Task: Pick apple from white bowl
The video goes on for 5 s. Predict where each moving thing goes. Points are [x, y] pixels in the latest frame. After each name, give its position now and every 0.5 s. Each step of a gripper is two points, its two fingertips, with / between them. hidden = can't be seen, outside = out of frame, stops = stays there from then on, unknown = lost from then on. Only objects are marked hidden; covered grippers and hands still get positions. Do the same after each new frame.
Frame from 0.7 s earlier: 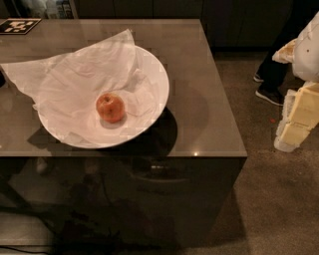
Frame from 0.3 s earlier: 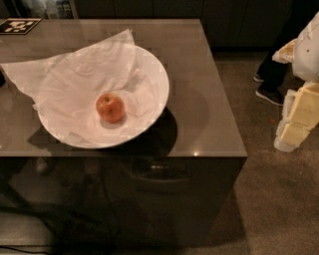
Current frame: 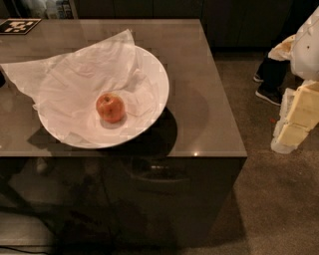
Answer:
robot gripper: [281, 149]/[270, 55] [259, 150]/[238, 40] [239, 145]/[214, 29] [219, 136]/[193, 20] [199, 127]/[172, 11] [167, 111]/[144, 17] [151, 106]/[131, 22] [141, 105]/[124, 28] [132, 105]/[118, 35] [126, 107]/[114, 43] [120, 114]/[111, 55]

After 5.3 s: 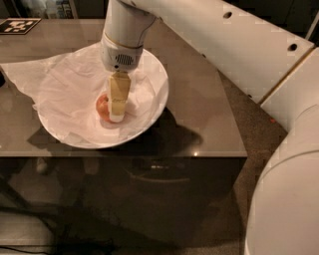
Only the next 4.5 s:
red apple: [110, 108] [110, 108] [110, 108] [110, 108] [110, 108] [110, 108] [110, 109] [110, 112] [110, 113] [108, 96]
robot gripper: [116, 119]/[109, 63] [110, 125]/[104, 70] [107, 131]/[103, 77] [109, 138]/[105, 83] [112, 140]/[109, 85] [112, 140]/[109, 85] [110, 137]/[108, 90] [107, 131]/[105, 96] [106, 129]/[105, 98] [101, 112]/[102, 83]

